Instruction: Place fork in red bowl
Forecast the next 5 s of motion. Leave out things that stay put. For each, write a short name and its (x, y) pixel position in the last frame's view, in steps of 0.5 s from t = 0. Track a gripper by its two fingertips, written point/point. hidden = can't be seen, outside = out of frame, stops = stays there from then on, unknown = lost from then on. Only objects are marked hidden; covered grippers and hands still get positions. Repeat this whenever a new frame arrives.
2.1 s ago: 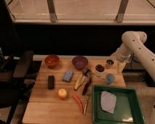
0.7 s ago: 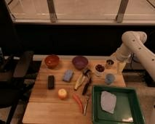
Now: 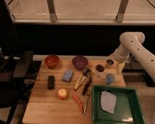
green tray: (117, 107) (117, 107) (117, 107) (117, 107) (117, 107) (117, 107) (117, 107) (117, 107) (118, 107) (120, 108) (120, 108)
gray cloth: (108, 102) (108, 102) (108, 102) (108, 102) (108, 102) (108, 102) (108, 102) (108, 102) (110, 102) (111, 103) (112, 103)
robot's right gripper: (117, 73)/(109, 60) (108, 75)/(96, 64) (99, 83)/(83, 74) (98, 84)/(82, 75) (91, 88)/(74, 80) (85, 92)/(69, 85) (85, 96)/(70, 88) (87, 101)/(72, 92) (89, 103)/(76, 92) (89, 105)/(78, 94) (84, 102)/(80, 98)

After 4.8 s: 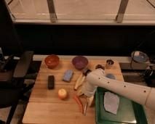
metal fork: (86, 104) (82, 103) (79, 100) (82, 91) (81, 76) (71, 65) (65, 63) (62, 60) (57, 56) (51, 54) (48, 56)
red chili pepper: (79, 103) (75, 101) (72, 99) stops
robot's right gripper: (86, 103)/(79, 97) (83, 100)/(82, 99) (80, 99)/(79, 98) (82, 95)/(81, 94) (82, 78)/(82, 78) (71, 66)/(70, 65) (65, 63)/(64, 63) (64, 63)/(64, 63) (59, 57)/(58, 57) (51, 54)/(51, 53) (49, 56)/(48, 55)

